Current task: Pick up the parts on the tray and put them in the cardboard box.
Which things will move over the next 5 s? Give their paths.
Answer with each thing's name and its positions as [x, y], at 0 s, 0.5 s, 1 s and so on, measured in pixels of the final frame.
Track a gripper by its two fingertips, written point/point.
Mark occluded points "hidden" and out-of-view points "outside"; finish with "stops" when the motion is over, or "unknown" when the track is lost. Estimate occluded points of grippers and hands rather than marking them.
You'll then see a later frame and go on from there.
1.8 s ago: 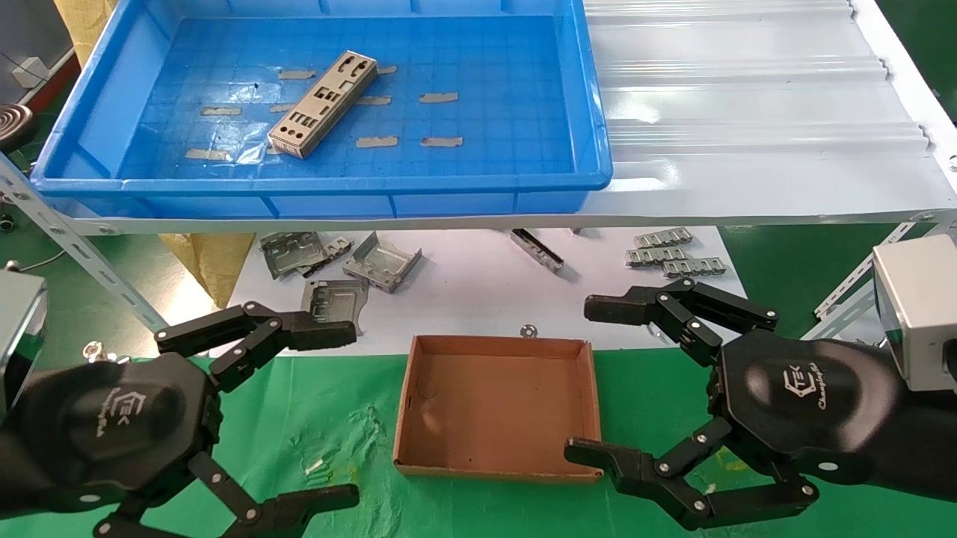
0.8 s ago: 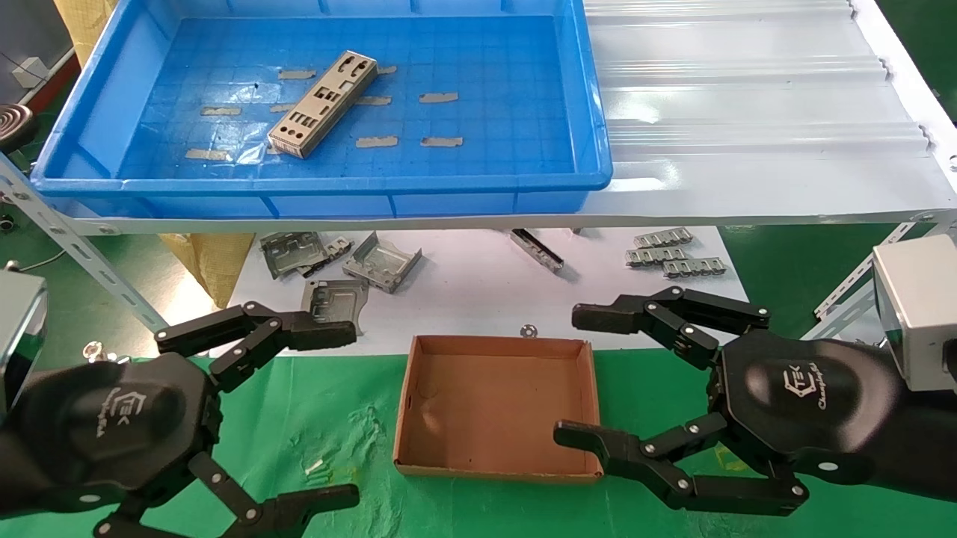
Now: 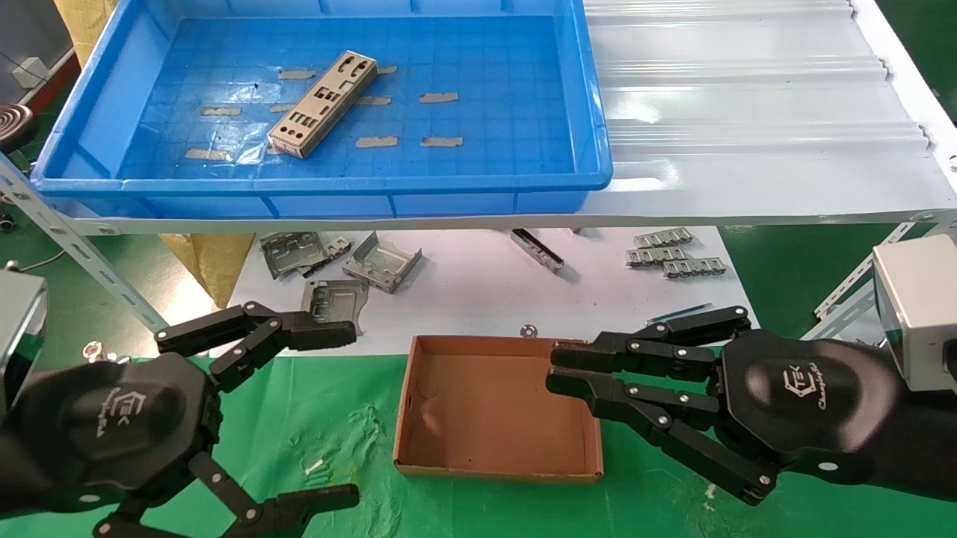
robot's left gripper: [347, 455]/[344, 330] [369, 192]/[339, 115] [378, 85]/[336, 33] [358, 82]/[311, 44] [359, 87]/[313, 54] [361, 83]/[327, 58] [358, 70]/[338, 54] [357, 72]/[338, 58] [360, 78]/[335, 59] [362, 78]/[334, 57] [358, 67]/[339, 53]
robot's right gripper: [551, 385]/[555, 350] [551, 371]/[552, 363] [551, 371]/[551, 364] [551, 371]/[551, 363] [551, 382]/[554, 353] [557, 413]/[564, 329] [570, 442]/[580, 311] [575, 450]/[584, 306] stops

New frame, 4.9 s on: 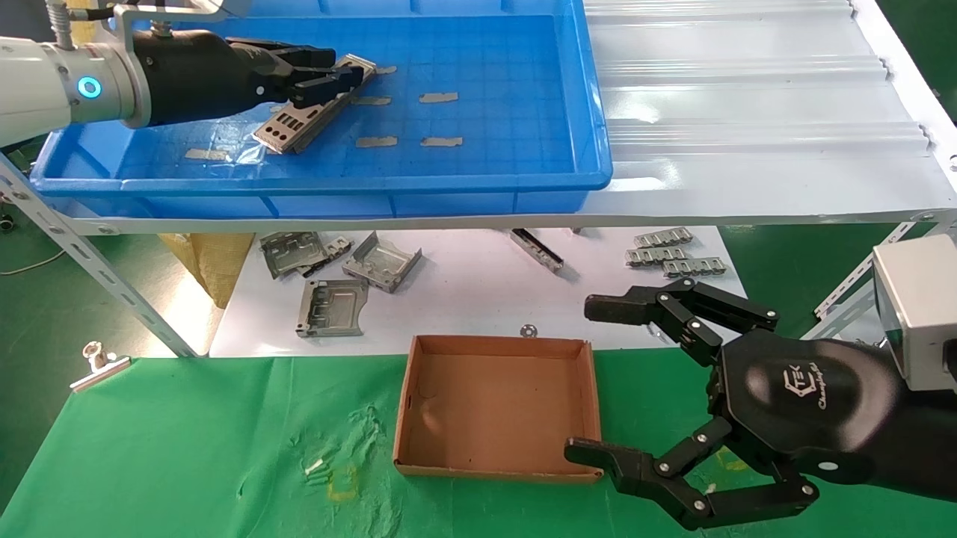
metal I/O shield plate: [314, 102] [363, 183] [413, 264] [462, 345] [477, 373] [490, 395] [489, 380] stops
robot's left gripper: [359, 72]/[339, 57] [362, 33]/[345, 19] [454, 107]/[444, 82] [508, 323]/[509, 291] [539, 413]/[542, 387] [536, 402]/[539, 379] [533, 398]/[536, 367] [528, 434]/[528, 378] [521, 414]/[510, 343] [516, 411]/[504, 337] [492, 397]/[478, 321]

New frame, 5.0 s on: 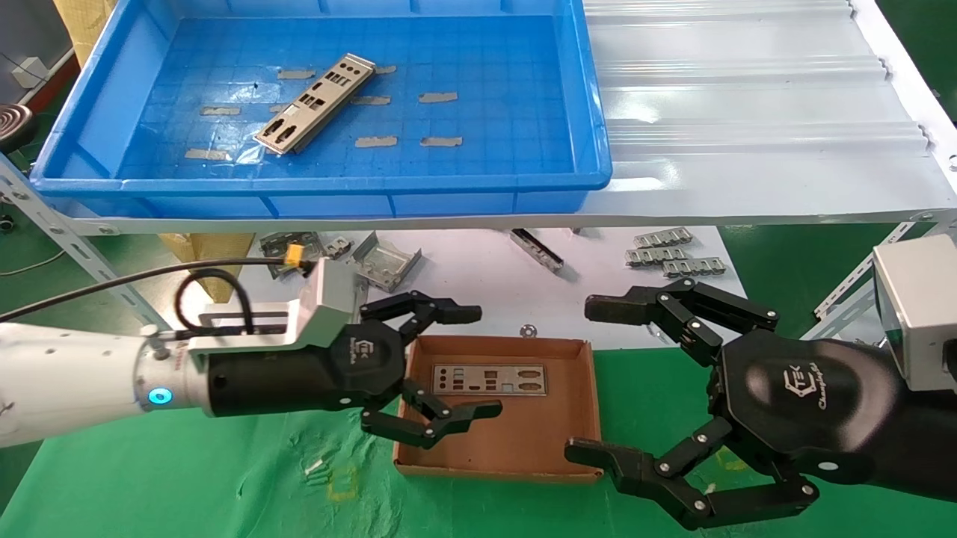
robot's left gripper: [492, 397]/[478, 321] [449, 389]/[434, 307] [398, 407]/[387, 310] [352, 468]/[350, 343] [342, 489]/[343, 355] [345, 481]/[345, 351] stops

